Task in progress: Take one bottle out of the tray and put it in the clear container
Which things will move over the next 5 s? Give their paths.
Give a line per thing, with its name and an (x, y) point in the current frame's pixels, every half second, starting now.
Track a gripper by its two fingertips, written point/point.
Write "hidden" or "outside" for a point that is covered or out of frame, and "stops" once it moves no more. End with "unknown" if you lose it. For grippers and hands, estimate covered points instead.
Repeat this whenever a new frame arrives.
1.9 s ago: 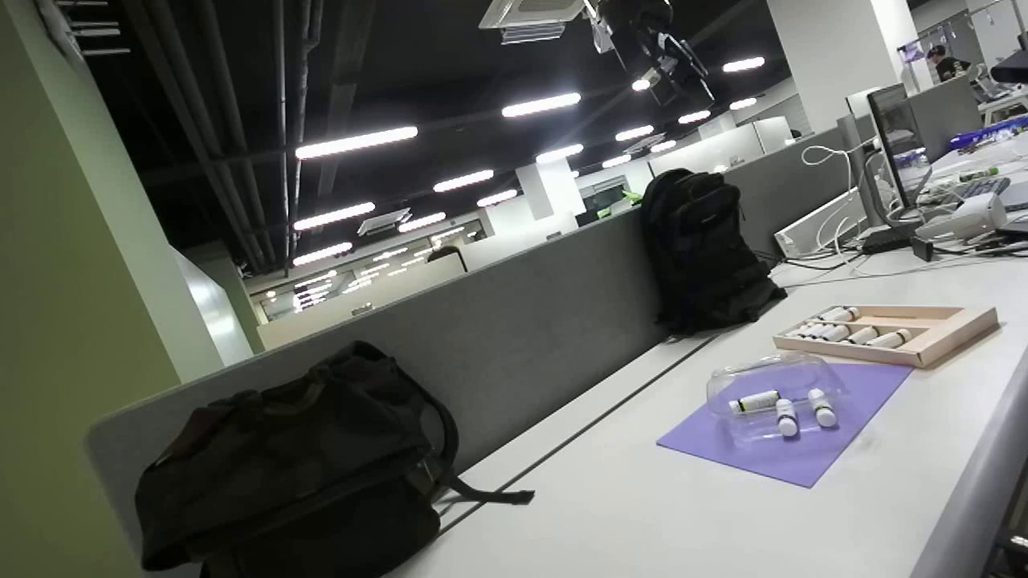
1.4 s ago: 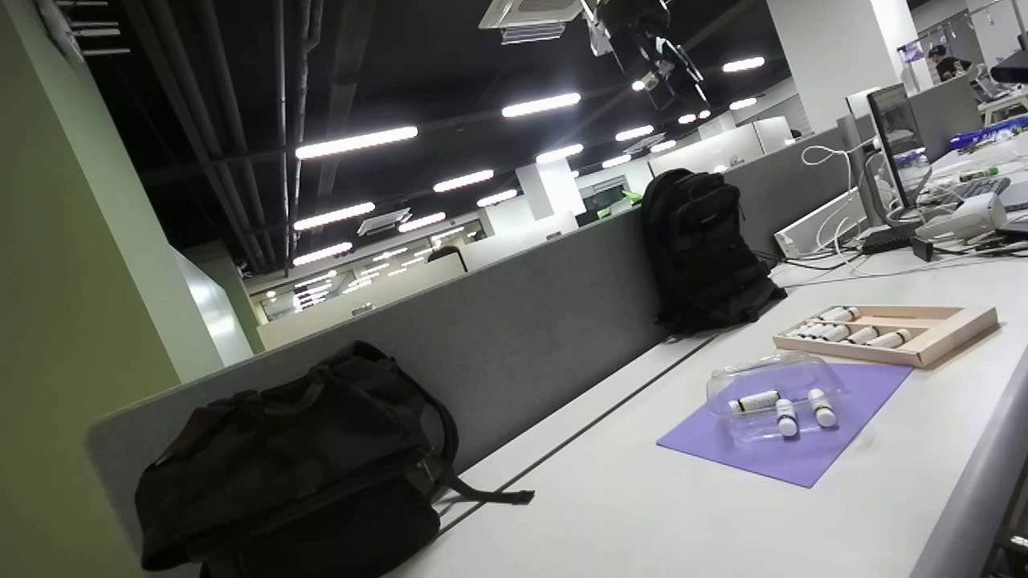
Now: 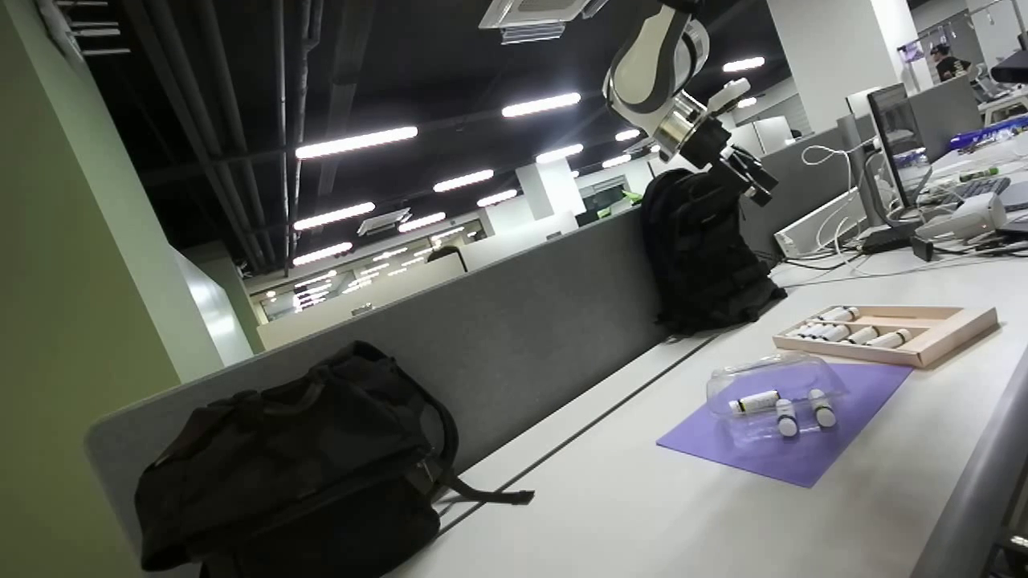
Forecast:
small white bottle with dark band: (890, 339) (890, 339) (890, 339) (890, 339) (890, 339) (890, 339) (890, 339) (882, 340) (861, 337) stops
gripper: (771, 188)/(767, 202) (768, 196)/(767, 211) (780, 223)/(795, 240) (829, 254)/(862, 263) (830, 256)/(863, 263) (861, 301)/(901, 305) (878, 324)/(922, 329) (867, 329)/(911, 335) (843, 333)/(882, 341) stops

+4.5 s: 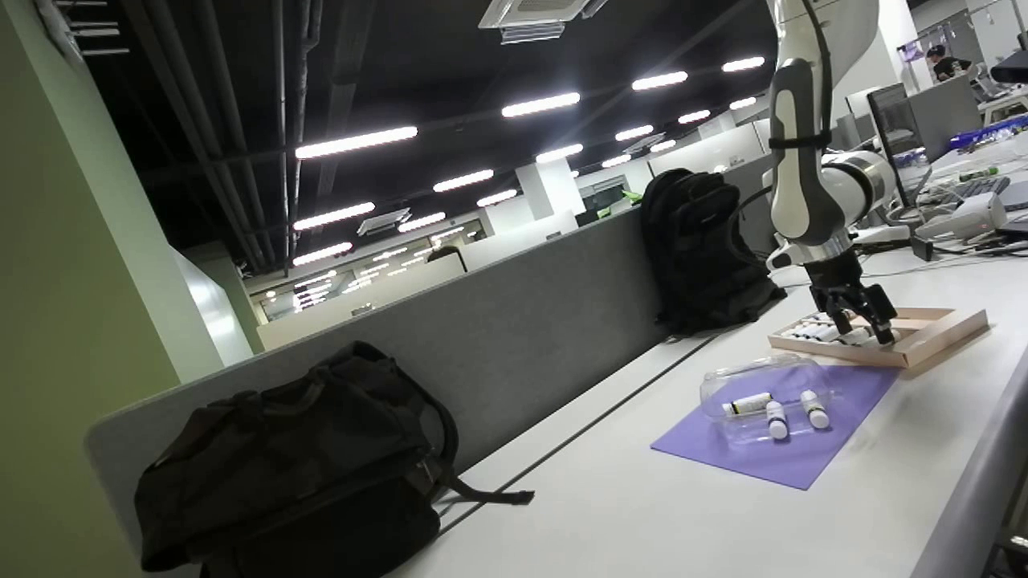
gripper: (847, 332)/(886, 340) (846, 330)/(885, 340) (845, 335)/(875, 344) (857, 340)/(866, 343) (866, 345)/(868, 346) (857, 343)/(881, 349) (858, 339)/(899, 344) (850, 326)/(887, 330) (851, 326)/(888, 332) (844, 332)/(882, 340) (850, 338)/(888, 346)

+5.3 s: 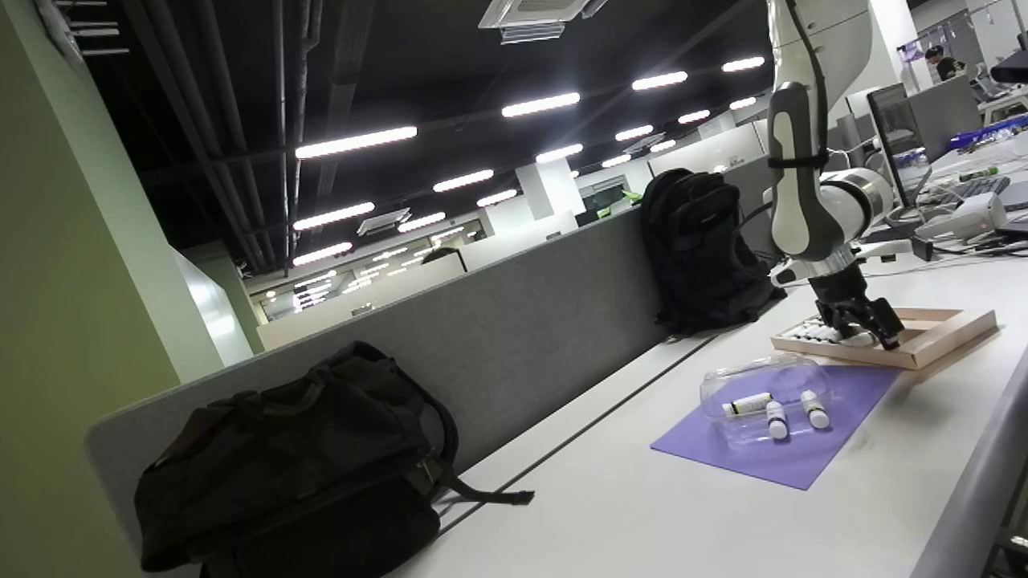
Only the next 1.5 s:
small white bottle with dark band: (859, 339) (865, 340) (855, 330) (811, 308)
gripper: (856, 346)/(895, 354) (857, 347)/(879, 351) (854, 337)/(864, 339) (789, 316)/(799, 318)

